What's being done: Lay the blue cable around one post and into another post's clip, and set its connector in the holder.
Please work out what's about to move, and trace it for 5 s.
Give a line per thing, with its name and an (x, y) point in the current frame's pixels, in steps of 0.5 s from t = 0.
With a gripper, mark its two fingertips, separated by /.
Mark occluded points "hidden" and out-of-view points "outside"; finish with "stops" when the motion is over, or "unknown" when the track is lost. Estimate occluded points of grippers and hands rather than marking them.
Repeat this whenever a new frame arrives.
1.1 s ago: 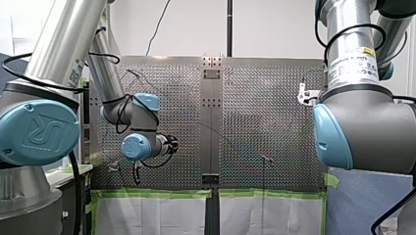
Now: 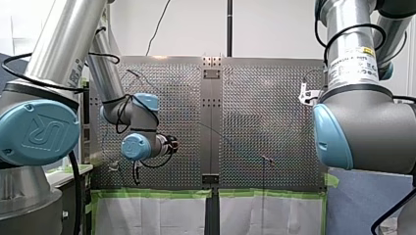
left gripper: (178, 140)/(178, 145) (177, 140)/(177, 145) (175, 140)/(175, 145) (172, 140)/(172, 144) (168, 139)/(168, 144) (166, 139)/(166, 143) stops
right gripper: (317, 96)/(317, 109) (320, 95)/(320, 108) (315, 95)/(315, 108) (300, 96)/(300, 109) (284, 97)/(284, 110) (275, 100)/(275, 112) (269, 103)/(270, 116) (263, 108)/(265, 120) (258, 113)/(260, 125) (251, 117)/(253, 130) (243, 122)/(246, 134)

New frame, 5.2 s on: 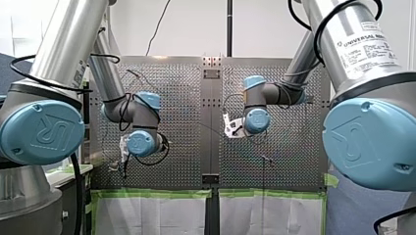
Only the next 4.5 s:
right gripper: (240, 123)/(243, 136) (234, 131)/(236, 144) (229, 136)/(232, 148) (230, 139)/(232, 146) stops

